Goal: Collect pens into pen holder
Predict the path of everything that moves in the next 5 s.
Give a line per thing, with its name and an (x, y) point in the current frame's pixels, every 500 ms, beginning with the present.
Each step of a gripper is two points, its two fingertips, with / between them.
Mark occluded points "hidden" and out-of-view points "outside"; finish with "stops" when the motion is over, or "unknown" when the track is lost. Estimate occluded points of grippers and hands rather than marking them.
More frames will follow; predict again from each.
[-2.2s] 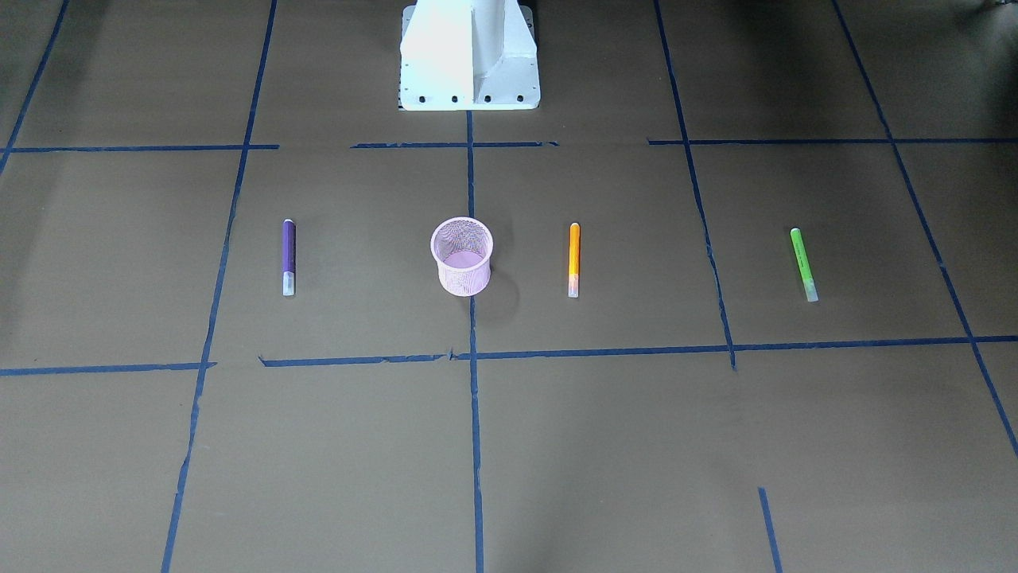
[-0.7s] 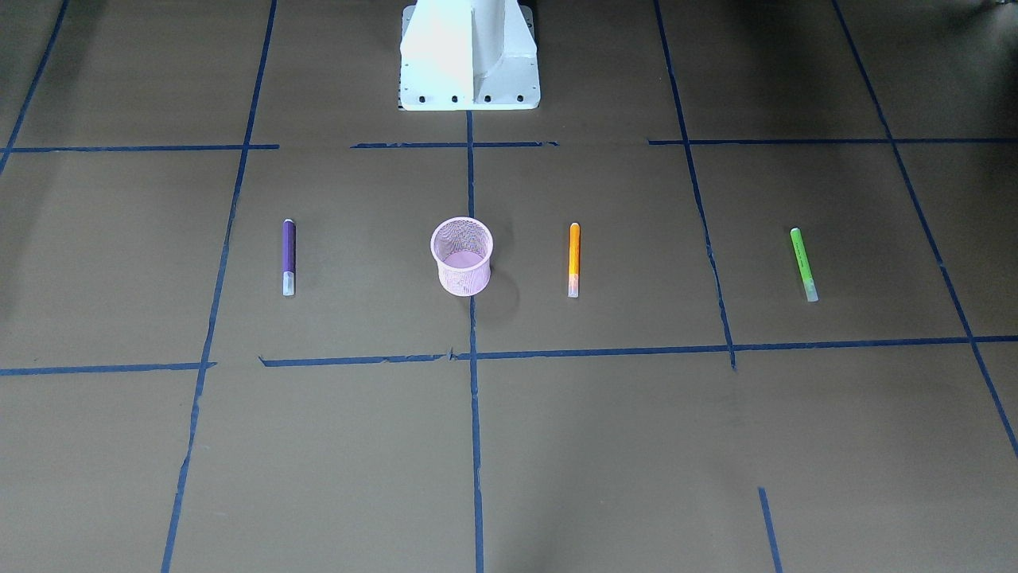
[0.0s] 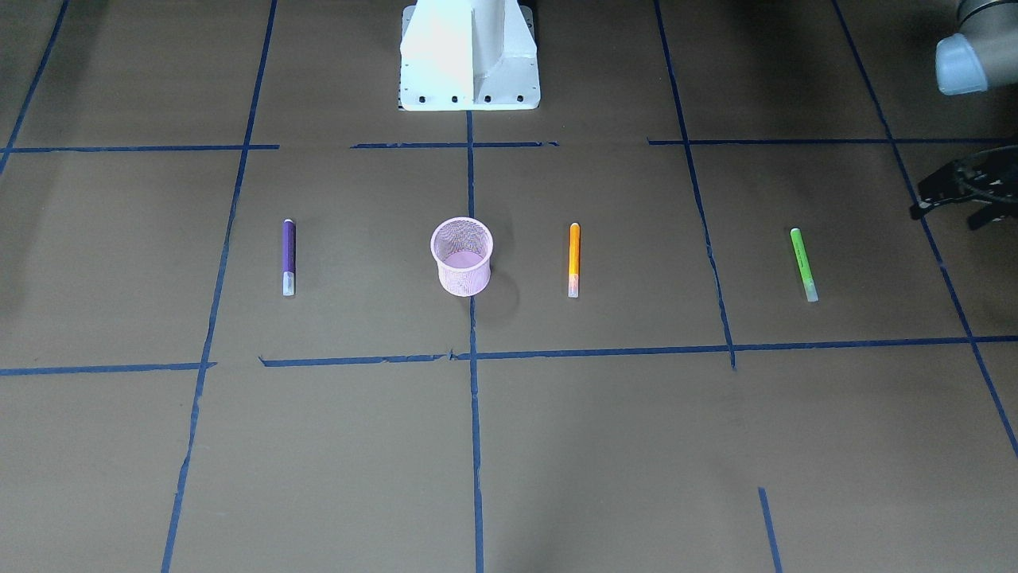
green highlighter pen: (803, 264) (803, 264) (803, 264) (803, 264) (798, 265) (790, 267) (702, 247) (574, 216) (495, 207) (463, 210) (453, 219)
robot's left gripper: (970, 224)/(916, 214) (895, 247)/(842, 239) (851, 272)/(800, 268) (836, 283)/(788, 281) (816, 286)/(798, 285) (803, 288)/(794, 287) (723, 282)/(713, 279) (569, 238)/(560, 231) (479, 218)/(469, 211) (453, 220)/(443, 214) (444, 230)/(433, 224)

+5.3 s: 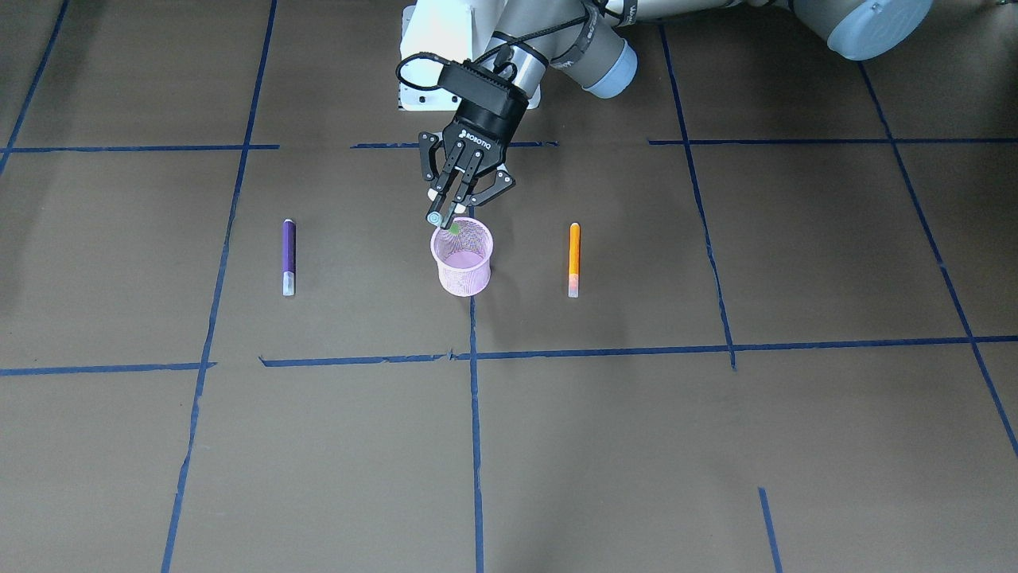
green highlighter pen: (447, 224) (453, 241) stops
robot's left gripper: (442, 229)/(431, 223) (463, 233)/(418, 208) (476, 234)/(419, 204) (512, 264)/(450, 239) (631, 312)/(565, 293) (784, 313)/(718, 297) (867, 309)/(800, 290) stops

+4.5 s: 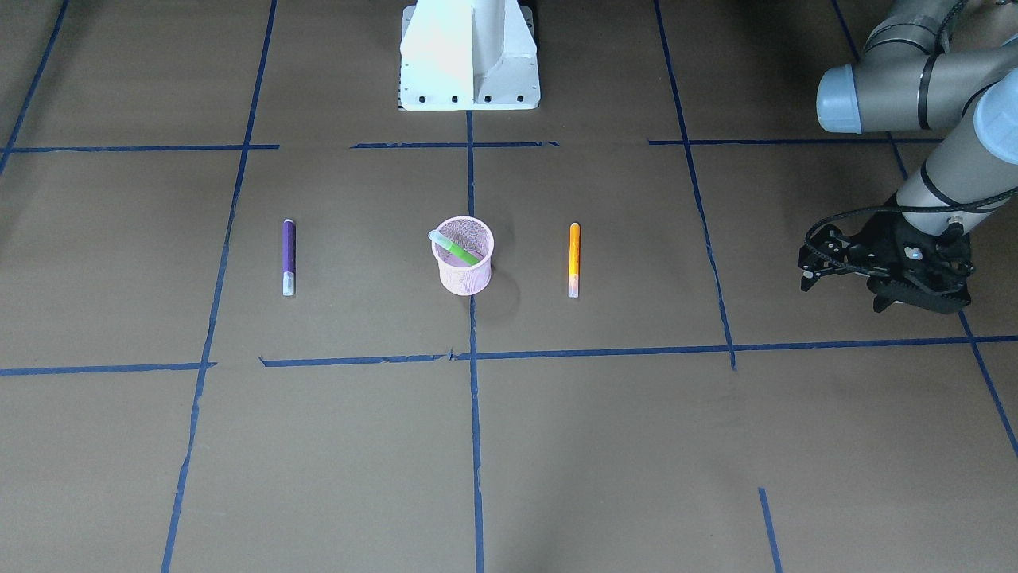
yellow highlighter pen: hidden hidden hidden hidden (146, 272) (284, 258) (422, 244) (442, 235) (448, 240) (453, 244) (455, 245)
robot's left gripper: (872, 306)/(805, 287) (871, 305)/(805, 285) (870, 303)/(803, 283) (871, 302)/(804, 281) (893, 291)/(826, 274) (903, 290)/(836, 275) (905, 290)/(838, 275) (906, 290)/(838, 275) (904, 290)/(836, 276) (859, 292)/(794, 279) (726, 272)/(667, 256)
robot's right gripper: outside outside outside outside (160, 286)/(148, 290) (341, 274)/(329, 277) (428, 255)/(416, 257) (451, 239)/(439, 242) (456, 243)/(442, 246) (474, 231)/(424, 242) (427, 230)/(370, 243)

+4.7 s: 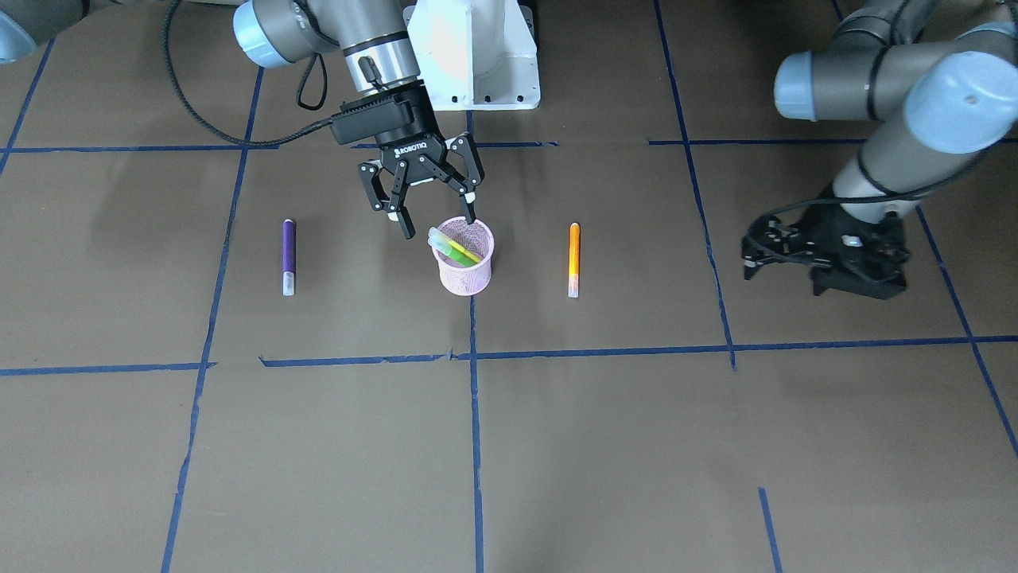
robot's left gripper: (813, 290)/(750, 275) (695, 261)/(638, 245) (652, 265)/(599, 253) (627, 269)/(575, 260) (606, 260)/(561, 252) (596, 261)/(555, 253) (589, 270)/(553, 262) (581, 270)/(561, 266) (580, 271)/(563, 267) (574, 271)/(564, 269) (562, 266)/(552, 263)
robot's right gripper: (472, 225)/(415, 239) (392, 236)/(336, 248) (246, 251)/(191, 260) (119, 242)/(67, 251) (88, 235)/(36, 245) (80, 238)/(29, 246) (82, 238)/(31, 245) (83, 237)/(31, 244) (83, 236)/(30, 243) (89, 236)/(35, 242) (99, 238)/(44, 245)

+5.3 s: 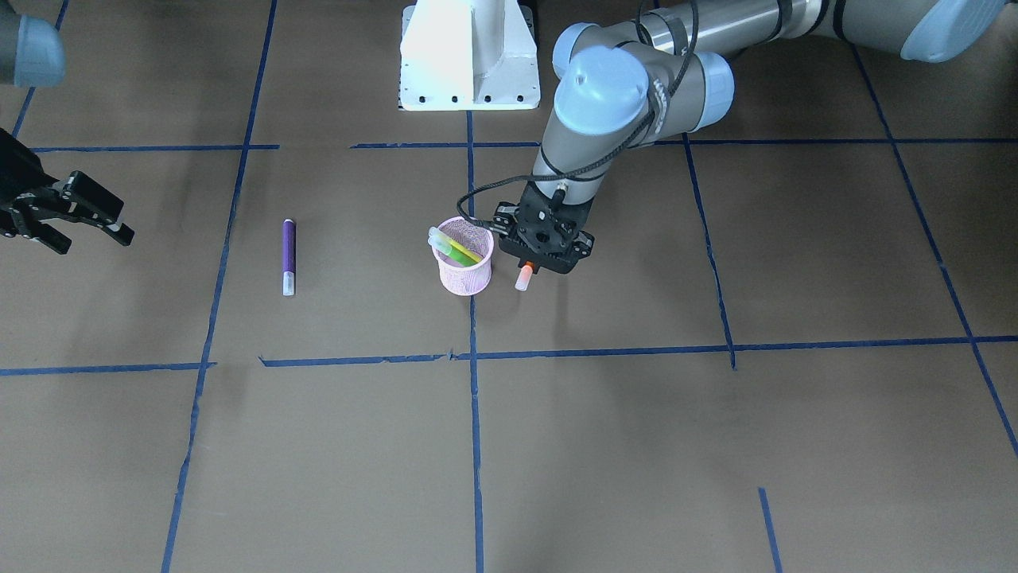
orange highlighter pen: (531, 261) (490, 257) (465, 245) (457, 231) (463, 221) (466, 240) (469, 259) stops
robot's left gripper: (531, 270)/(521, 266) (481, 275)/(470, 269) (473, 260)/(461, 254) (461, 233)/(450, 228) (464, 223)/(454, 219) (484, 221)/(434, 197) (499, 227)/(440, 201) (567, 287)/(504, 262) (599, 305)/(535, 282) stops
robot's right gripper: (130, 242)/(72, 250) (158, 239)/(100, 249) (168, 237)/(110, 247) (184, 234)/(127, 245) (217, 232)/(161, 242) (251, 240)/(196, 250) (302, 263)/(249, 268) (323, 262)/(272, 262) (312, 262)/(270, 262) (298, 262)/(283, 262) (304, 259)/(294, 259)

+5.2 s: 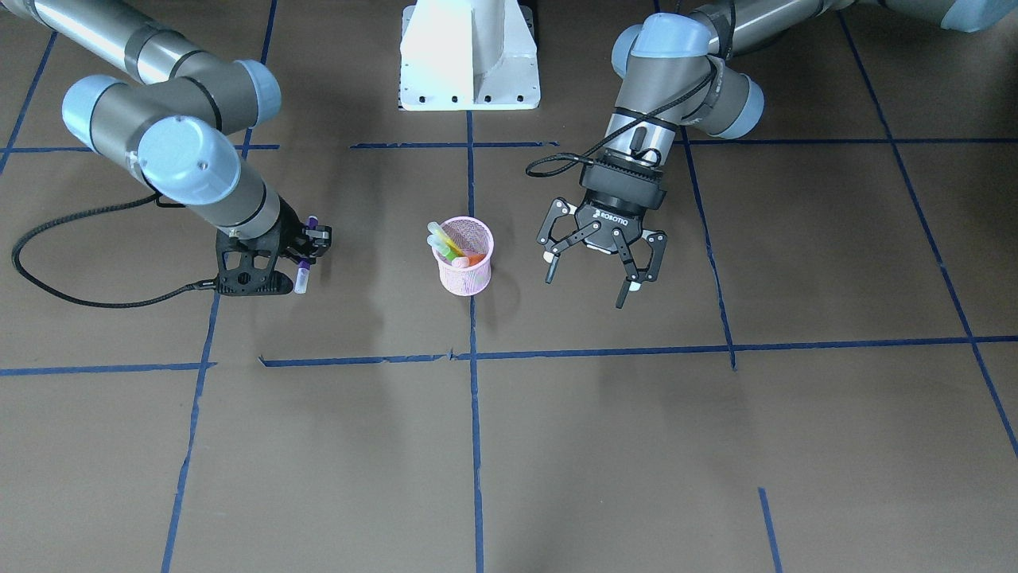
purple highlighter pen: (307, 255) (358, 240) (409, 224) (434, 235) (459, 246) (476, 253) stops
robot's left gripper: (615, 307)/(552, 285) (673, 330)/(609, 311) (736, 340)/(671, 326) (753, 340)/(687, 326) (755, 341)/(690, 326) (759, 342)/(694, 327) (841, 349)/(771, 332) (919, 328)/(844, 315) (998, 295)/(922, 290) outside/(976, 258) outside/(990, 240)
robot's right gripper: (314, 258)/(303, 259) (362, 248)/(351, 248) (416, 228)/(404, 229) (457, 220)/(444, 221) (472, 229)/(456, 231) (493, 217)/(434, 224) (454, 215)/(390, 224) (328, 236)/(263, 245) (166, 249)/(97, 261) outside outside

